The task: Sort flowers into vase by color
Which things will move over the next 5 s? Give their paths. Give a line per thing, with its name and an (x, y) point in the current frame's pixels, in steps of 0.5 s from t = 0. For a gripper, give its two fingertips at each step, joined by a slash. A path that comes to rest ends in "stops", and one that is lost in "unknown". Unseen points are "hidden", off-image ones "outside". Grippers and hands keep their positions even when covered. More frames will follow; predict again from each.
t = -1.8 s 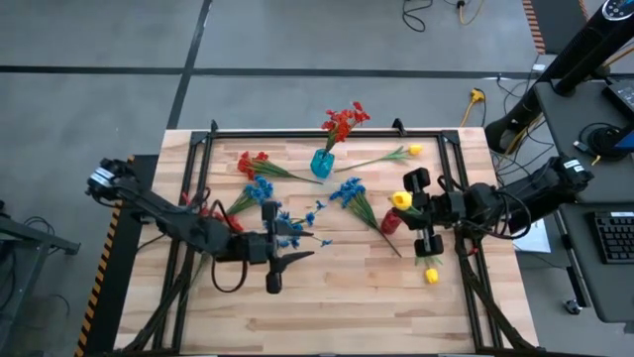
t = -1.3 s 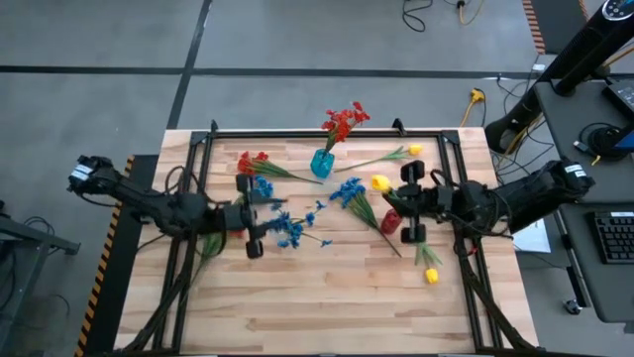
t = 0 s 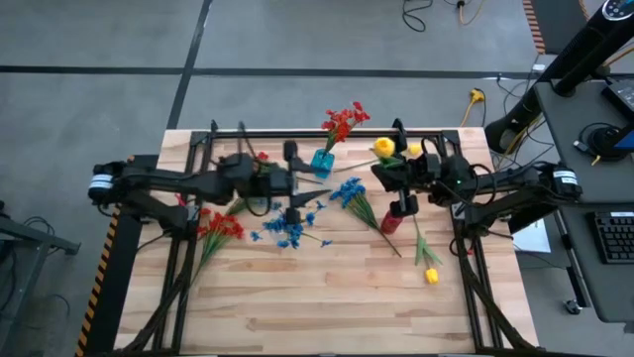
yellow tulip: (387, 161) (389, 173) (389, 173) (397, 171) (399, 170) (422, 177) (418, 182) (410, 180) (401, 178) (409, 172) (418, 173)
robot's left gripper: (331, 173)/(332, 189) (368, 179)/(367, 200) (385, 182)/(384, 200) (385, 189)/(384, 194) (382, 193)/(382, 193) (373, 191)/(373, 191) (364, 185)/(364, 185) (356, 180)/(356, 190) (309, 170)/(307, 189) (266, 168)/(267, 186) (256, 175)/(259, 191)
robot's right gripper: (371, 168)/(371, 168) (371, 177)/(371, 176) (371, 177)/(371, 177) (372, 176)/(372, 176) (370, 179)/(370, 179) (374, 181)/(371, 170) (376, 182)/(374, 170) (374, 175)/(374, 175) (375, 173)/(375, 173) (394, 173)/(394, 173) (401, 181)/(401, 181)

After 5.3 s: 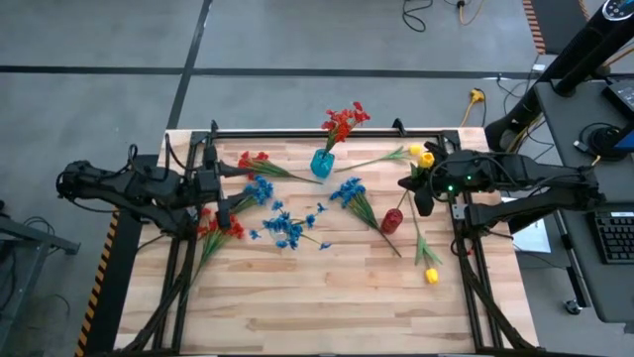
yellow tulip: (415, 178) (413, 182) (411, 185) (408, 187) (400, 195) stops
robot's left gripper: (255, 172)/(259, 189) (256, 172)/(260, 189) (258, 172)/(262, 189) (258, 172)/(262, 189) (258, 172)/(262, 189) (256, 172)/(260, 188) (235, 196)/(242, 206) (221, 226)/(230, 235) (214, 238)/(224, 247) (219, 232)/(228, 242) (228, 208)/(237, 218)
robot's right gripper: (398, 182)/(398, 182) (401, 182)/(401, 182) (397, 187)/(397, 187) (396, 190)/(398, 184) (401, 194)/(405, 187) (416, 194)/(421, 187) (430, 206)/(435, 201) (436, 214)/(442, 208) (418, 212)/(422, 205) (423, 210)/(428, 204) (428, 230)/(435, 225)

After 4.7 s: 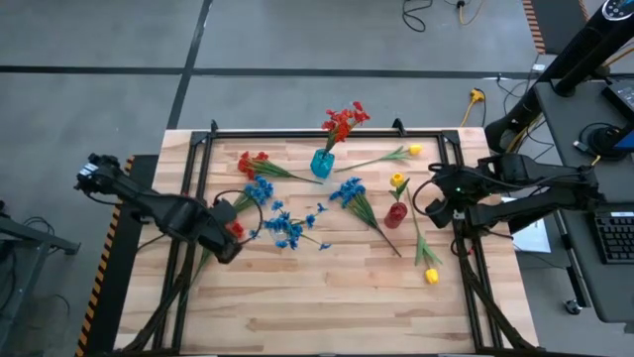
blue flower bunch: (360, 206) (360, 206) (360, 206) (360, 206) (360, 206) (360, 206) (358, 207) (345, 223) (342, 235) stops
robot's left gripper: (220, 226)/(229, 237) (231, 199)/(239, 211) (238, 183)/(246, 196) (247, 198)/(253, 212) (240, 193)/(246, 207) (237, 190)/(243, 204) stops
robot's right gripper: (429, 215)/(435, 210) (424, 242)/(431, 237) (416, 259)/(421, 251) (391, 261)/(398, 250) (384, 254)/(392, 242) (388, 251)/(394, 243) (389, 249)/(391, 246) (388, 259)/(388, 258) (388, 268)/(390, 264) (374, 266)/(380, 255) (358, 258)/(365, 244)

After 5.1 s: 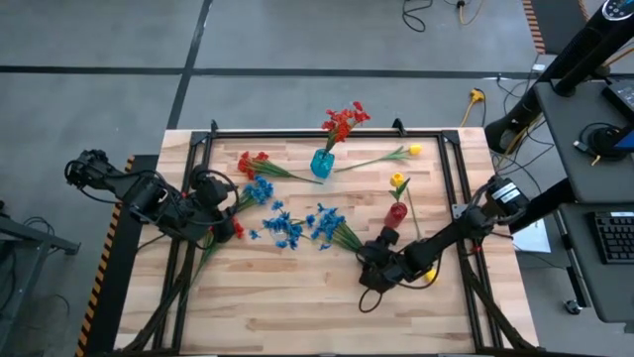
blue flower bunch: (342, 235) (341, 235) (343, 235) (346, 235) (336, 265) (331, 285) (320, 289) (319, 296) (310, 294) (293, 295) (282, 287)
robot's left gripper: (239, 189)/(245, 202) (242, 186)/(249, 200) (243, 187)/(250, 201) (251, 197)/(255, 213) (255, 202)/(261, 219) (268, 246)/(270, 265) (293, 264)/(293, 282) (308, 276)/(305, 294) (292, 256)/(291, 275) (293, 248)/(293, 270) (299, 252)/(298, 277)
robot's right gripper: (359, 257)/(365, 245) (362, 249)/(363, 248) (365, 250)/(365, 249) (370, 253)/(370, 252) (361, 278)/(362, 276) (352, 287)/(352, 285) (340, 280)/(339, 279) (338, 285)/(338, 283) (322, 276)/(322, 274) (311, 276)/(311, 274) (301, 269)/(301, 268)

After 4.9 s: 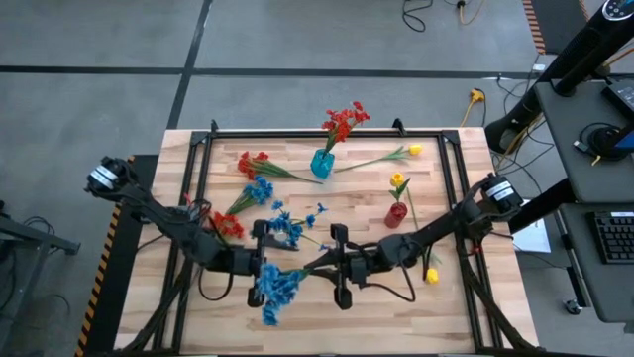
blue flower bunch: (284, 287) (271, 287) (268, 283) (268, 276) (269, 262) (268, 253) (254, 245) (243, 233) (236, 222) stops
robot's left gripper: (298, 253)/(296, 278) (305, 259)/(304, 282) (305, 263)/(304, 277) (305, 266)/(304, 274) (299, 261)/(300, 268) (291, 251)/(291, 258) (282, 241)/(282, 249) (268, 229)/(269, 236) (262, 224)/(263, 231) (262, 215)/(263, 222) (260, 218)/(261, 225)
robot's right gripper: (304, 269)/(303, 267) (294, 273)/(294, 271) (293, 273)/(293, 271) (294, 274)/(293, 270) (295, 273)/(294, 258) (300, 273)/(299, 253) (310, 267)/(310, 244) (331, 254)/(331, 233) stops

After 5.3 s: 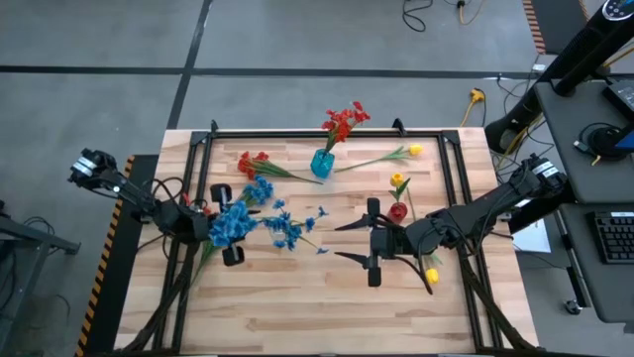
blue flower bunch: (238, 222) (237, 214) (212, 196) (211, 193) (215, 190) (227, 187) (234, 192) (242, 196) (248, 197) (253, 198) (257, 199)
robot's left gripper: (259, 214)/(261, 220) (255, 204)/(257, 211) (230, 184)/(232, 191) (218, 171)/(221, 177) (238, 175)/(240, 182) (246, 175)/(248, 181) (254, 182)/(256, 187) (261, 183)/(263, 188) (267, 187)/(269, 193) (273, 191)/(275, 197) (276, 191)/(278, 196)

